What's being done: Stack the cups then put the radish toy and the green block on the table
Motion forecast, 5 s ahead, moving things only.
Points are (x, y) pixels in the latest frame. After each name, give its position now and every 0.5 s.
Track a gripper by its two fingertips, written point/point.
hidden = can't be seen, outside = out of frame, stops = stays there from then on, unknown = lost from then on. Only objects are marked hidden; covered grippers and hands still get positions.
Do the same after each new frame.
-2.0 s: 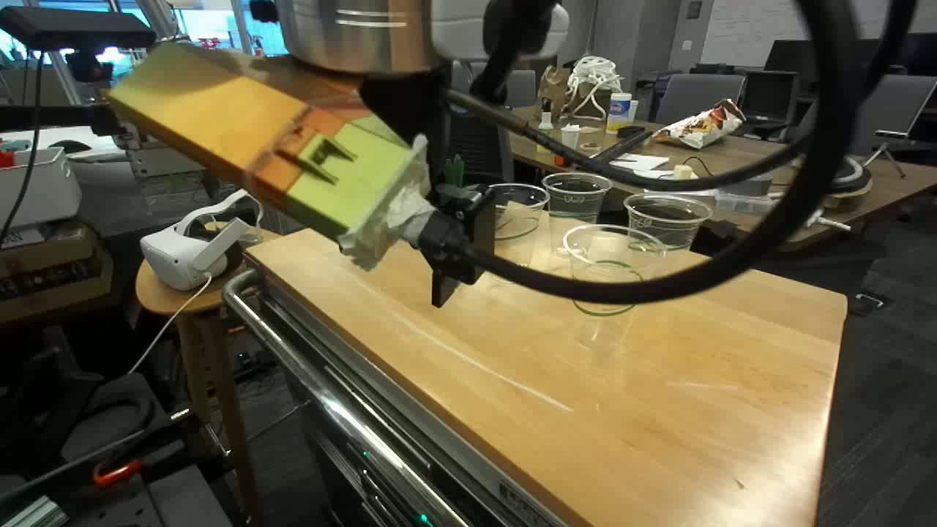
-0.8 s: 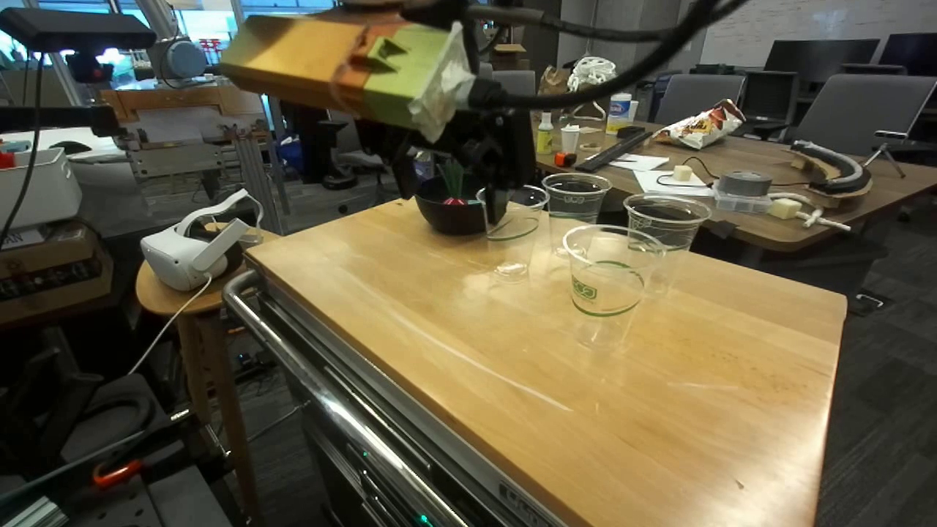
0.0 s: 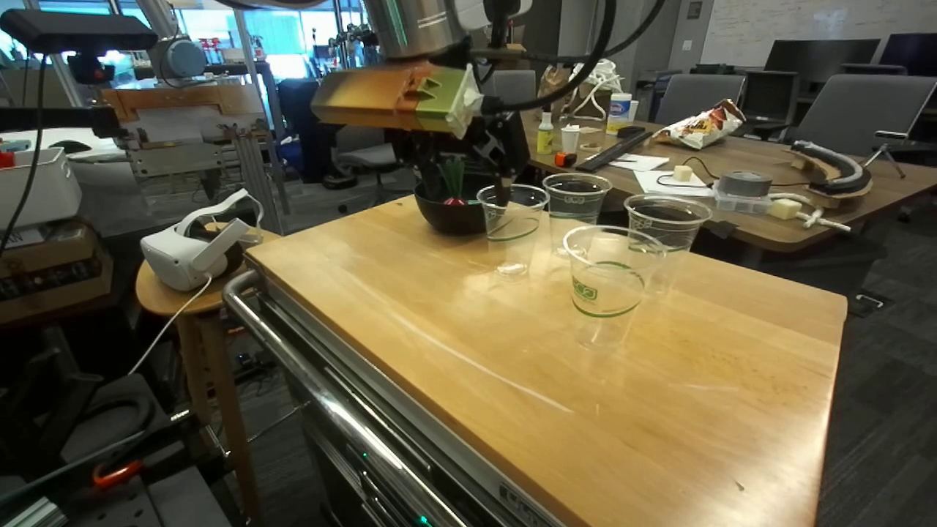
gripper: (502, 202)/(437, 194) (501, 203)/(436, 194) (501, 203)/(436, 194) (497, 223)/(431, 211) (512, 162)/(444, 156) (524, 145)/(461, 140) (543, 127)/(477, 123) (590, 160)/(523, 151) (603, 213)/(537, 197) (584, 236)/(527, 220) (561, 238)/(540, 232)

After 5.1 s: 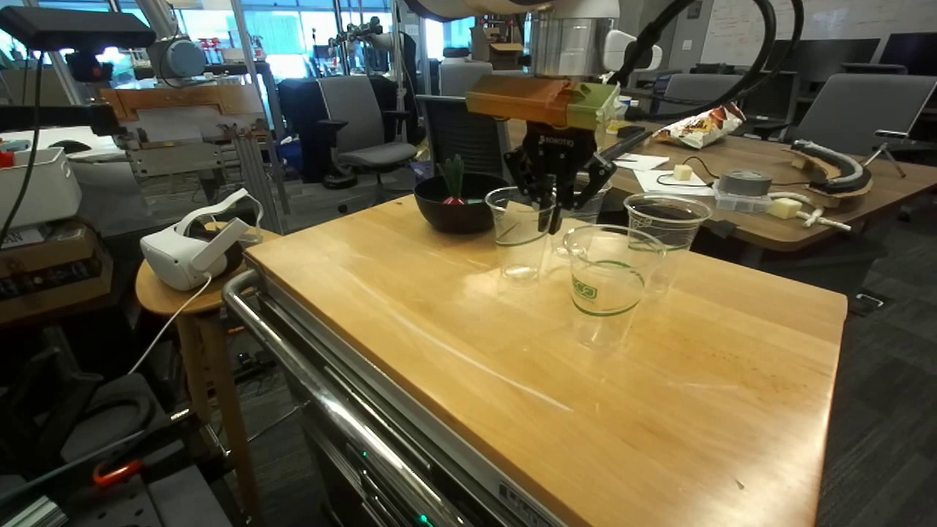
clear plastic cup: (521, 236) (503, 170) (509, 90) (539, 78) (574, 93) (584, 124) (580, 143) (578, 179) (586, 212) stops
gripper: (554, 235)/(543, 232) (529, 172)/(525, 171) (540, 81)/(536, 80) (577, 38)/(573, 38) (613, 72)/(608, 72) (618, 108)/(613, 108) (612, 132)/(608, 132) (607, 137)/(591, 135) (618, 103)/(558, 98) (623, 114)/(552, 107) (624, 112)/(553, 106)

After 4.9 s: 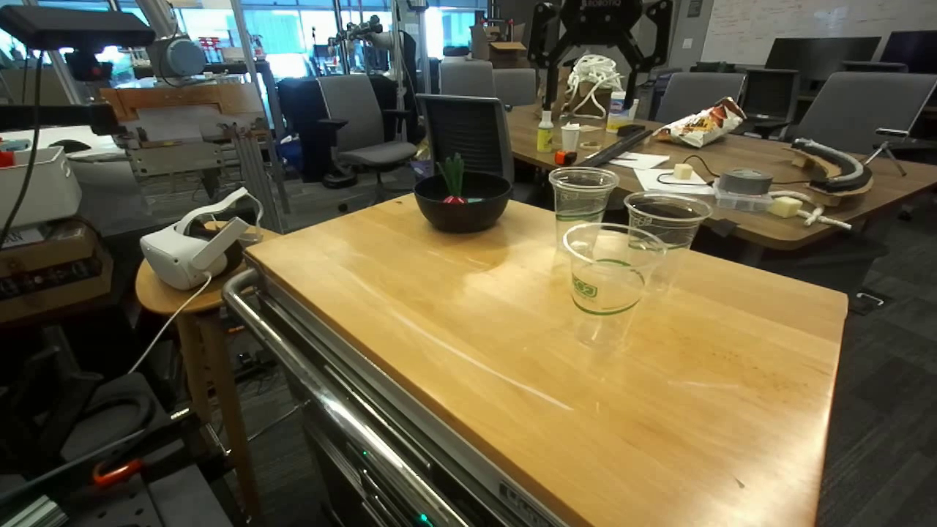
gripper: (624, 112)/(553, 106) (624, 112)/(552, 106) (652, 65)/(572, 63) (710, 84)/(623, 78) (725, 105)/(637, 95) (765, 165)/(680, 135) (768, 198)/(689, 169) (761, 227)/(682, 194) (756, 242)/(678, 210) (712, 262)/(679, 247) (696, 240)/(694, 239)

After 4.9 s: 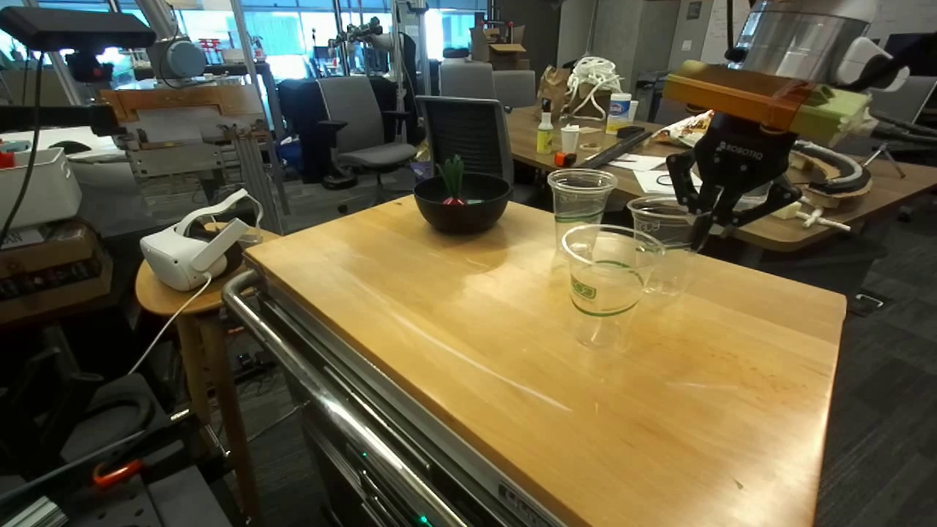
clear plastic cup: (666, 246) (638, 196) (610, 146) (594, 149) (586, 187) (581, 208) stops
gripper: (694, 250)/(691, 249) (701, 163)/(698, 162) (651, 101)/(649, 100) (605, 145)/(603, 144) (626, 141)/(589, 128) (753, 83)/(656, 67) (755, 100)/(657, 84) (812, 127)/(697, 114) (753, 233)/(644, 198) (686, 322)/(600, 276) (641, 298)/(613, 282)

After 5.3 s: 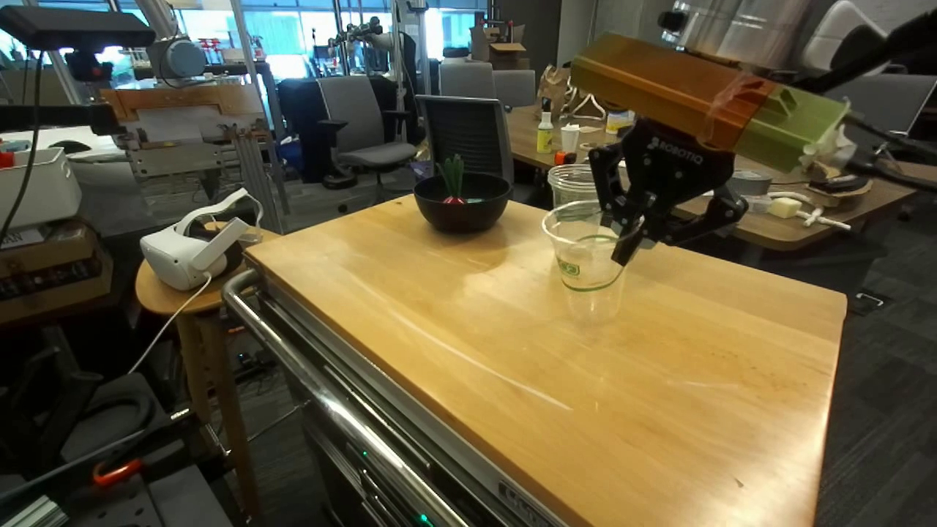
clear plastic cup: (590, 263) (567, 124) (558, 63) (580, 117) (584, 135) (580, 146) (584, 203) (593, 206) stops
gripper: (622, 264)/(618, 261) (602, 119)/(598, 116) (582, 52)/(579, 51) (610, 105)/(607, 104) (618, 118)/(614, 118) (607, 129)/(603, 128) (613, 133)/(589, 127) (631, 36)/(562, 19) (586, 9)/outside outside (543, 29)/(481, 31)

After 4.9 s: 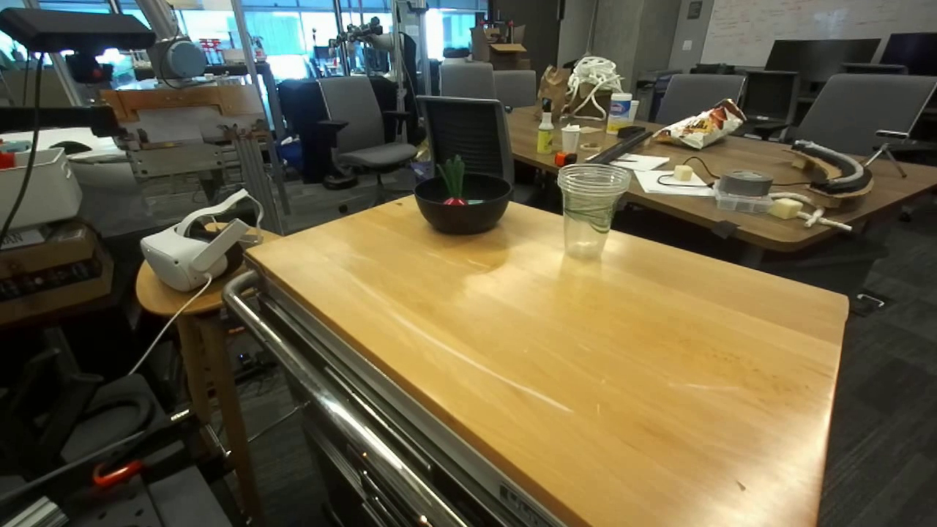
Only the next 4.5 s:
red radish toy with green leaves: (454, 198) (454, 198) (454, 198) (454, 198) (453, 198) (452, 198) (454, 198) (453, 197) (450, 193) (424, 172)
gripper: (556, 21)/(493, 24) (525, 45)/(463, 43) (509, 113)/(453, 116) (489, 164)/(440, 165) (470, 187)/(453, 187) (468, 183)/(441, 183) (474, 175)/(421, 174) (459, 185)/(433, 184) (449, 182)/(447, 182) (428, 152)/(426, 152)

